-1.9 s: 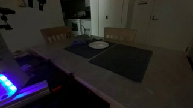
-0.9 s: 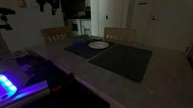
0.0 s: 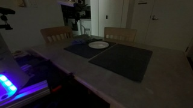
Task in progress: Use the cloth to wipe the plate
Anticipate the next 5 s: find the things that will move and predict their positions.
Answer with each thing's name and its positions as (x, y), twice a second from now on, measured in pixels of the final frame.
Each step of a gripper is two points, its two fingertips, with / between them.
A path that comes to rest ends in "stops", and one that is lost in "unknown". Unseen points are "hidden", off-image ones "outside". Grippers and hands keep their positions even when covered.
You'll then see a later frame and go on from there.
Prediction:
blue cloth: (79, 42) (79, 42) (79, 42) (79, 42) (79, 42) (79, 42) (80, 41) (82, 39) (88, 37) (95, 34) (101, 32)
gripper: (76, 25)/(68, 23) (79, 30)/(72, 30) (80, 37)/(74, 36) (82, 39)/(76, 38) (83, 41)/(78, 40) (82, 42)/(79, 41) (78, 41)/(78, 41) (82, 38)/(81, 38) (87, 36)/(86, 36) (98, 31)/(97, 31) (102, 28)/(102, 28)

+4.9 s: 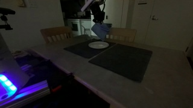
blue cloth: (101, 30) (100, 37) (100, 39) (100, 41) (100, 42) (100, 43) (98, 44) (96, 43) (98, 42) (101, 43) (99, 44)
gripper: (103, 27)/(102, 27) (101, 33)/(101, 33) (102, 36)/(101, 36) (101, 38)/(101, 38) (100, 40)/(100, 40) (99, 43)/(99, 43) (96, 45)/(96, 45) (94, 43)/(93, 43) (98, 42)/(97, 42) (102, 44)/(102, 44) (97, 46)/(97, 46)

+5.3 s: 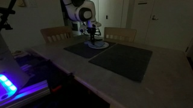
blue cloth: (95, 44) (96, 43) (99, 44) (101, 45) (93, 43) (93, 42) (96, 42) (97, 41) (87, 40) (78, 36) (71, 38)
gripper: (93, 45)/(93, 45) (94, 43)/(94, 43) (99, 45)/(98, 44) (101, 46)/(101, 46) (91, 44)/(91, 43) (91, 42)/(91, 41) (96, 42)/(96, 42) (99, 41)/(99, 41) (87, 41)/(86, 40) (79, 36)/(78, 35) (72, 36)/(72, 36)

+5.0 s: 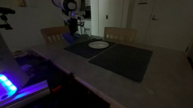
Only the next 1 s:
blue cloth: (71, 38) (72, 43) (73, 42)
gripper: (72, 36)/(72, 36) (74, 43)/(73, 42) (75, 40)/(74, 39)

